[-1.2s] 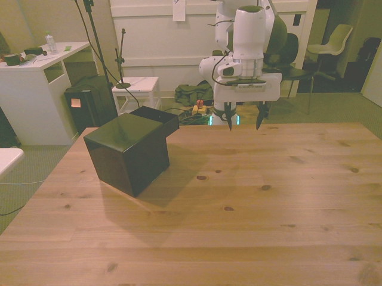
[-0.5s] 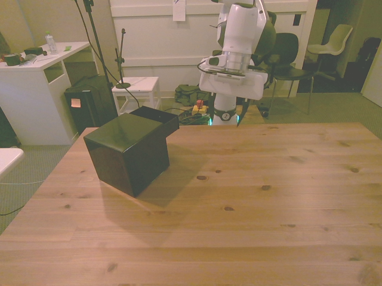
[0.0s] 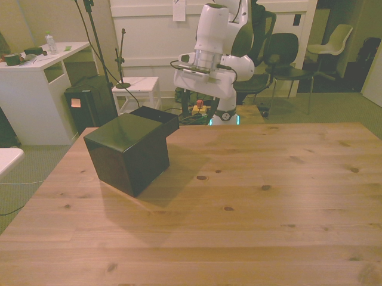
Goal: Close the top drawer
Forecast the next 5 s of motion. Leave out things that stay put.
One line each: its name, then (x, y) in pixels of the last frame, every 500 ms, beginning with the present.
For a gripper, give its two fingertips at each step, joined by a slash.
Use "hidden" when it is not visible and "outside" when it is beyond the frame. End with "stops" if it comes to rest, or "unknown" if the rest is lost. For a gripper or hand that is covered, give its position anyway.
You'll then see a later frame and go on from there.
black top drawer: (145, 127) (145, 127) (145, 127) (145, 127) (144, 128) (140, 130) (136, 132) (132, 135) (128, 137) stops
gripper: (189, 116)/(209, 122) (181, 120)/(202, 127) (182, 120)/(203, 127) (184, 121)/(195, 125) (181, 123)/(184, 125) (174, 125)/(174, 125) (168, 126)/(168, 126) (162, 125)/(162, 125) (157, 125)/(157, 125) (154, 124)/(154, 124) (153, 124)/(153, 124)

